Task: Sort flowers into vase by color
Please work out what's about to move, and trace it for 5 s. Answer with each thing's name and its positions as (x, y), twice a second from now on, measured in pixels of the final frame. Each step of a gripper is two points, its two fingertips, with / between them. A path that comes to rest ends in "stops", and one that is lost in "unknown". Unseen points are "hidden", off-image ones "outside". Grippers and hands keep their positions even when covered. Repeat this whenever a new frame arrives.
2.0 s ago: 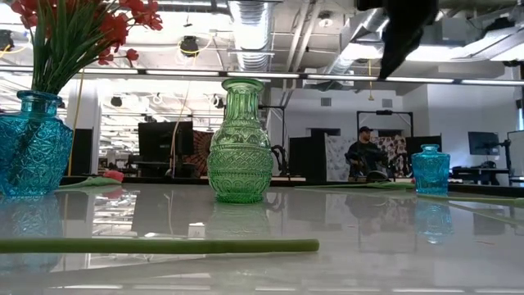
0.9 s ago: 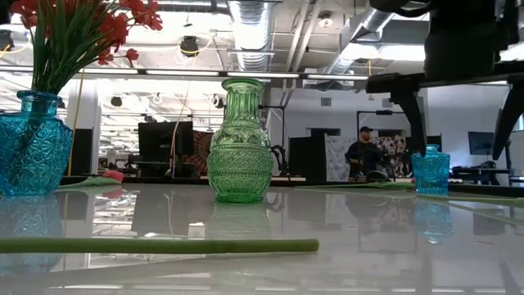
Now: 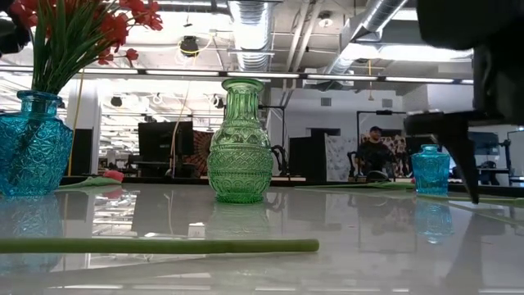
red tulip with green stem: (485, 200) (485, 200) hidden hidden hidden (267, 20) (263, 24) (250, 35) (248, 44) (249, 54) (251, 64)
robot's right gripper: outside/(478, 203) outside/(517, 216) (503, 167)/(495, 165) outside outside outside outside outside outside outside (249, 16)/(249, 19)

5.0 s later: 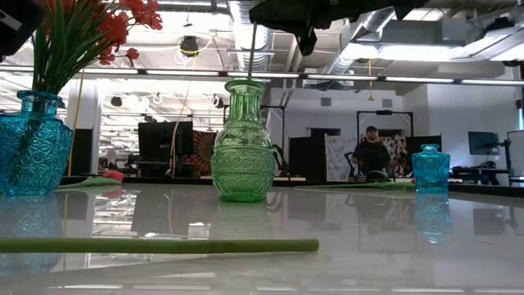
red tulip with green stem: (251, 64) (250, 67) (251, 74) (251, 77) (251, 79) (251, 79) (251, 79) (251, 79) hidden hidden hidden
robot's right gripper: (249, 16)/(249, 19) (249, 14)/(250, 26) (273, 15)/(272, 43) (318, 6)/(307, 38) outside/(325, 9) outside/(267, 33) (128, 27)/(160, 80) outside/(46, 163) outside/(81, 256) (71, 258)/(75, 256) (185, 52)/(185, 53)

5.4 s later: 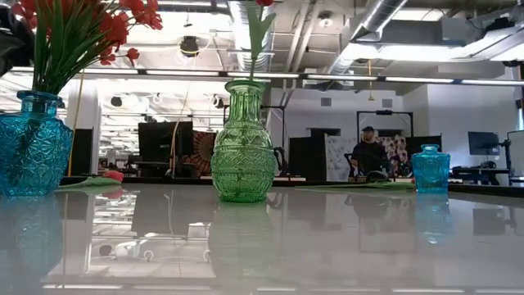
tulip with long green stem: hidden hidden (230, 29) (227, 37) (231, 45) (234, 49) (237, 50) (241, 51) (225, 61) (232, 64) (232, 64)
robot's right gripper: outside outside outside (211, 2)/(211, 2) (218, 22)/(218, 22) (221, 25)/(221, 25) (222, 25)/(224, 26) (225, 23)/(227, 25) (224, 23)/(228, 26) (224, 20)/(228, 23) outside

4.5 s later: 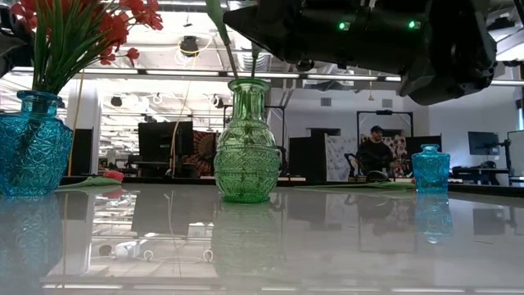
robot's left gripper: outside outside outside outside outside (96, 6)/(96, 6) outside outside outside (157, 56)/(157, 56) (146, 106)/(146, 106)
robot's right gripper: (224, 20)/(228, 23) outside outside (342, 40)/(343, 43) (370, 88)/(377, 92) (360, 110)/(366, 113) (349, 126)/(354, 130) (348, 119)/(353, 123) (343, 116)/(349, 122) (337, 114)/(342, 119) (336, 112)/(339, 119)

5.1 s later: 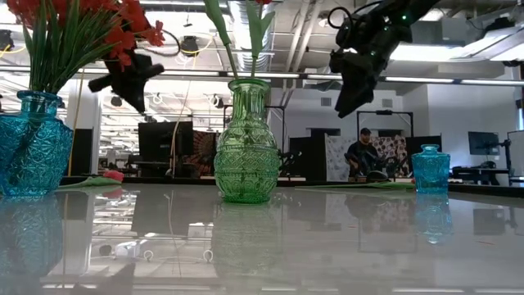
pinkish-red tulip with green stem: (93, 180) (93, 180) (93, 180) (93, 180) (93, 180) (93, 180) (93, 180) (119, 164) (163, 108) (164, 31) hidden
robot's left gripper: (143, 112)/(143, 112) (132, 126)/(132, 126) (128, 137)/(128, 137) (118, 158)/(118, 158) (91, 174)/(92, 174) (78, 174)/(92, 176) (75, 188)/(90, 188) (97, 182)/(97, 182) (167, 108)/(167, 108) (188, 1)/(188, 1) outside
robot's right gripper: (335, 111)/(338, 118) (328, 106)/(334, 116) (310, 85)/(316, 98) (306, 80)/(310, 94) stops

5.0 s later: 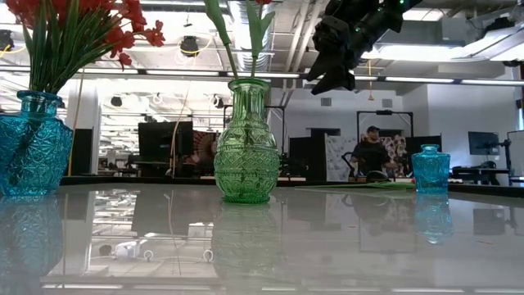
pinkish-red tulip with green stem: hidden hidden hidden hidden (251, 16) (246, 34) (246, 46) (249, 59) (248, 66) stops
robot's right gripper: (306, 80)/(311, 94) (307, 81)/(310, 93) (303, 74)/(307, 89) (305, 62)/(310, 83) (321, 69)/(322, 89) (322, 69)/(322, 88) (321, 68)/(322, 88) (317, 66)/(319, 86) (322, 58)/(321, 80) (342, 34)/(339, 62) (354, 15)/(347, 48)

